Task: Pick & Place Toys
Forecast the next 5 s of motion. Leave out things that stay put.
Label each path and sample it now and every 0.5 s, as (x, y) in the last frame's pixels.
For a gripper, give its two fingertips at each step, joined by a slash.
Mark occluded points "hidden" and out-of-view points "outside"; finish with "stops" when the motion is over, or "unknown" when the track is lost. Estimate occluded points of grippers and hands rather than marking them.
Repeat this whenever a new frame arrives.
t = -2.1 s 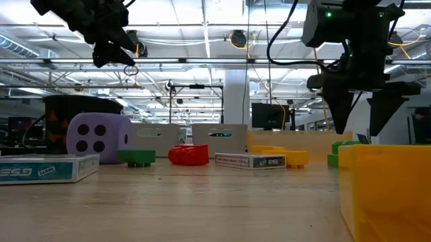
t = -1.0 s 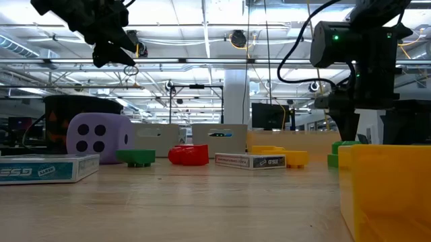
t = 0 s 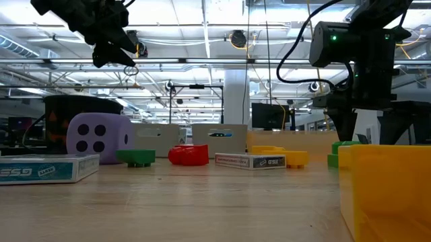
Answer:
red and white playing card box: hidden hidden hidden hidden hidden (313, 117) (274, 74) (255, 44) (254, 34) (254, 28) (255, 22)
robot's left gripper: (136, 65)/(137, 52) (136, 65)/(137, 52) (136, 65)/(137, 52) (136, 65)/(137, 52) (136, 65)/(137, 52) (140, 61)/(141, 48) (154, 48)/(155, 33) (187, 28)/(186, 17) (226, 11)/(228, 1) (239, 15)/(244, 9) (247, 19)/(254, 13)
robot's right gripper: (358, 165)/(394, 165) (349, 164)/(390, 165) (351, 164)/(388, 165) (353, 164)/(387, 165) (348, 155)/(380, 158) (298, 115)/(323, 130) (261, 58)/(271, 80) (254, 31)/(255, 55) (253, 22)/(250, 46) (257, 16)/(251, 39) (258, 13)/(252, 37)

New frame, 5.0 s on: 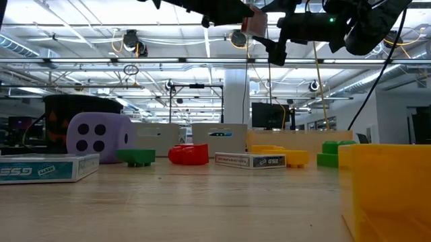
red and white playing card box: (255, 22) (255, 21) (255, 20) (255, 20) (255, 21) (254, 20) (253, 20) (244, 12) (229, 9) (221, 13) (222, 24)
robot's left gripper: (247, 19)/(254, 13) (245, 22)/(252, 17) (244, 22)/(252, 17) (244, 22)/(251, 18) (245, 21)/(249, 19) (245, 21)/(248, 20) (244, 19)/(246, 18) (235, 5)/(237, 4) (216, 1)/outside (211, 7)/(213, 4) (211, 17)/(211, 12)
robot's right gripper: (258, 13)/(252, 37) (258, 13)/(252, 36) (258, 13)/(252, 36) (258, 12)/(251, 36) (258, 12)/(251, 35) (258, 11)/(251, 35) (257, 6)/(250, 34) (257, 4)/(251, 33) outside/(252, 15) (256, 8)/(255, 37) (249, 16)/(252, 43)

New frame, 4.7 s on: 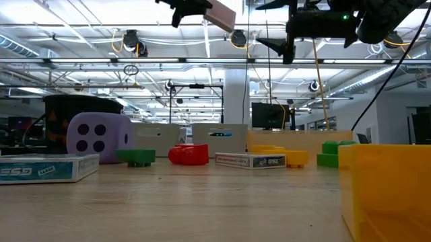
red and white playing card box: (220, 15) (224, 30) (237, 50) (246, 50) (249, 43) (251, 39) (251, 39) (250, 38) (257, 48) (267, 60) (274, 78)
robot's left gripper: (210, 11)/(212, 7) (213, 25)/(214, 20) (228, 45)/(229, 40) (235, 44)/(236, 38) (238, 35)/(239, 29) (239, 34)/(240, 27) (239, 34)/(240, 27) (238, 35)/(239, 26) (235, 37)/(235, 20) (224, 42)/(224, 25) (225, 40)/(225, 24)
robot's right gripper: (255, 11)/(255, 39) (241, 14)/(248, 38) (240, 17)/(248, 22) (241, 40)/(249, 35) (244, 44)/(251, 38) (244, 44)/(251, 38) (244, 44)/(251, 38) (243, 42)/(250, 37) (245, 42)/(254, 36) (259, 59)/(266, 57) (271, 81)/(277, 81)

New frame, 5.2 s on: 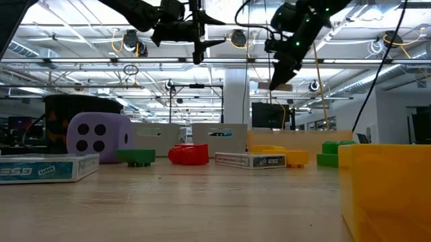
red and white playing card box: (275, 87) (272, 110) hidden hidden hidden hidden hidden hidden hidden hidden hidden
robot's left gripper: (225, 40)/(225, 23) (224, 30)/(221, 12) outside outside outside outside outside outside outside outside (208, 0)/outside
robot's right gripper: (270, 91)/(274, 91) (268, 115)/(269, 115) (262, 130)/(265, 129) (262, 139)/(264, 138) (264, 148)/(267, 147) (259, 147)/(262, 146) (259, 147)/(262, 146) (259, 147)/(262, 146) (259, 148)/(262, 145) (259, 146)/(263, 144) (255, 116)/(262, 116)

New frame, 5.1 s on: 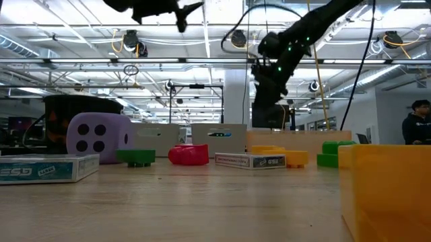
robot's left gripper: (202, 1)/outside outside (151, 2)/outside (142, 15)/outside (127, 29)/(128, 12) (138, 29)/(139, 7) (179, 44)/(184, 20) (197, 80)/(195, 71) (195, 116)/(186, 113) (191, 143)/(181, 143) (189, 147)/(181, 148)
robot's right gripper: (252, 107)/(261, 109) (239, 67)/(251, 78) (217, 35)/(229, 54) (205, 15)/(218, 37) (186, 19)/(200, 43) (207, 41)/(217, 60) (253, 48)/(252, 62) (275, 60)/(279, 83) (269, 62)/(277, 85) stops

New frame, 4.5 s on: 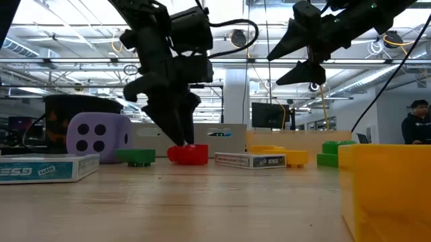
red toy building block: (189, 155) (195, 154) (201, 153) (201, 153) (201, 153) (201, 153) (201, 153) (202, 153) (202, 151) (199, 121) (206, 81)
robot's left gripper: (191, 143)/(181, 143) (189, 147)/(181, 148) (198, 134)/(196, 130) (200, 131)/(201, 129) (197, 139)/(199, 137) (193, 150)/(197, 149) (194, 150)/(198, 149) (195, 150)/(198, 149) (195, 149)/(198, 147) (193, 119)/(196, 115) (200, 73)/(204, 68)

